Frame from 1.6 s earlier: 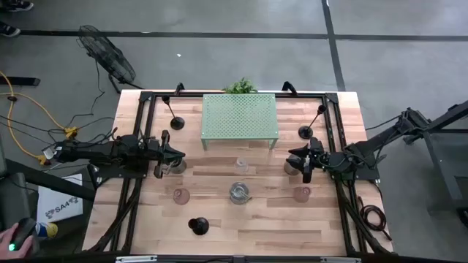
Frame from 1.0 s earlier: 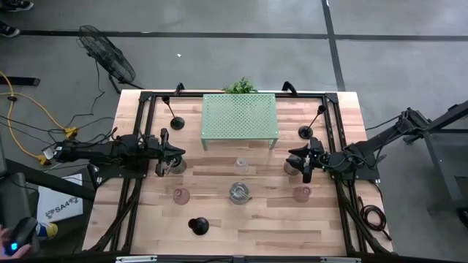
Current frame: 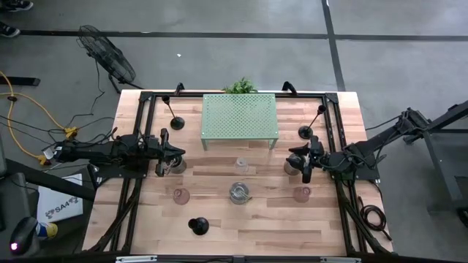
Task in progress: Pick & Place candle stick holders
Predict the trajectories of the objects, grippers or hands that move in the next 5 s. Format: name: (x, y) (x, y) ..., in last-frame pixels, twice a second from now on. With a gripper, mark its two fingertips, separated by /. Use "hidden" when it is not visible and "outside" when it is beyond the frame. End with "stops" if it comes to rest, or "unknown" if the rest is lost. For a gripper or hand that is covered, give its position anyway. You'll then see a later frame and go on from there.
robot's right gripper: (286, 159)/(288, 150) (288, 150)/(292, 144) (291, 142)/(296, 137) (289, 148)/(293, 142) (300, 148)/(306, 145) (303, 160)/(311, 159) (301, 160)/(310, 159) (301, 160)/(310, 158) (302, 160)/(310, 158) (302, 161)/(310, 157) (303, 160)/(306, 158)

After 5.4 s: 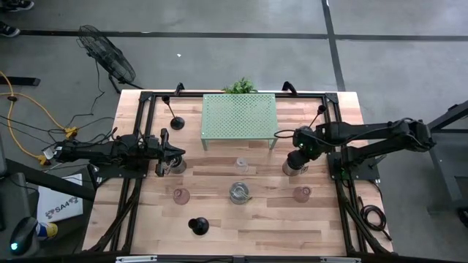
smoky glass candle holder: (293, 164) (293, 164) (293, 164) (293, 164) (293, 164) (293, 162) (290, 154) (287, 145) (287, 142) (294, 150) (308, 149)
robot's right gripper: (303, 160)/(305, 159) (304, 160)/(305, 159) (304, 159)/(304, 159) (305, 159)/(305, 159) (304, 157)/(304, 157) (302, 157)/(302, 157) (297, 153)/(297, 153) (293, 137)/(293, 137) (283, 123)/(283, 123) (282, 127)/(282, 127) (291, 141)/(291, 141)

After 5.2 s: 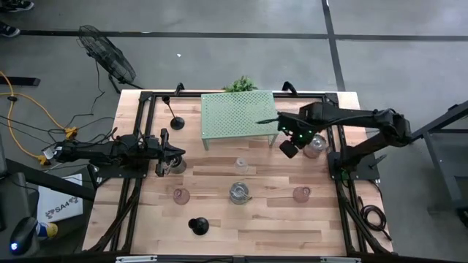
smoky glass candle holder: (315, 146) (318, 153) (318, 153) (318, 153) (318, 153) (318, 153) (317, 153) (295, 148) (292, 145) stops
robot's right gripper: (298, 145)/(299, 145) (314, 146)/(314, 146) (316, 146)/(327, 143) (315, 151)/(334, 148) (314, 149)/(334, 147) (314, 152)/(333, 150) (312, 155)/(330, 151) (289, 153)/(304, 149) (287, 150)/(303, 146) (285, 145)/(300, 141) (284, 142)/(299, 138)

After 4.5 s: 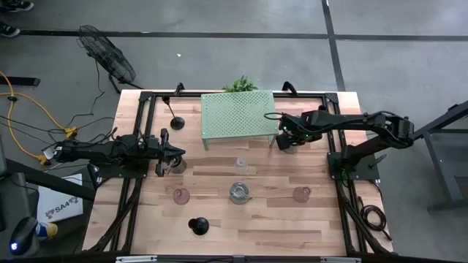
smoky glass candle holder: (290, 142) (291, 144) (291, 145) (291, 142) (283, 124) (269, 97) (262, 86) (263, 89) stops
robot's right gripper: (285, 145)/(300, 141) (284, 142)/(299, 138) (285, 146)/(299, 141) (286, 146)/(300, 139) (280, 126)/(294, 118) (266, 99)/(278, 92) (260, 87)/(273, 80) (262, 92)/(274, 84) (260, 94)/(272, 86) stops

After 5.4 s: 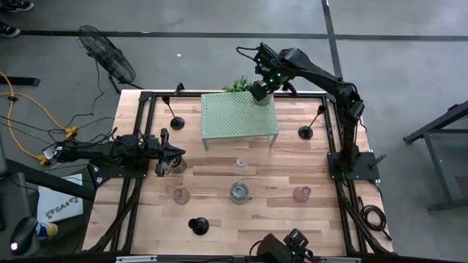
robot's right gripper: (259, 96)/(271, 88) (259, 96)/(271, 88) (257, 95)/(270, 86) (258, 93)/(272, 84) (263, 88)/(276, 79) (271, 105)/(285, 93) (262, 128)/(272, 112) (254, 152)/(264, 135) (251, 180)/(259, 163) (252, 197)/(252, 177) (252, 206)/(252, 187)

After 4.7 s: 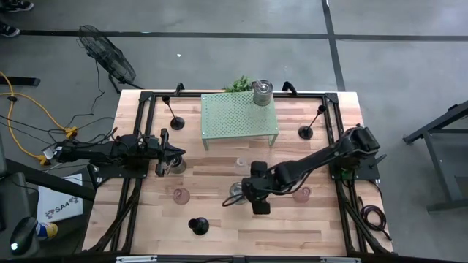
clear glass candle holder: (239, 193) (239, 193) (237, 195) (236, 196) (235, 197) (235, 197) (233, 179) (233, 146) (238, 117) (244, 104) (244, 101)
robot's right gripper: (251, 201)/(250, 181) (249, 208)/(249, 189) (241, 207)/(242, 189) (233, 208)/(234, 189) (227, 210)/(228, 192) (227, 207)/(229, 189) (223, 192)/(229, 175) (222, 142)/(237, 131) (228, 112)/(245, 106) (236, 99)/(252, 98) (232, 99)/(249, 95)

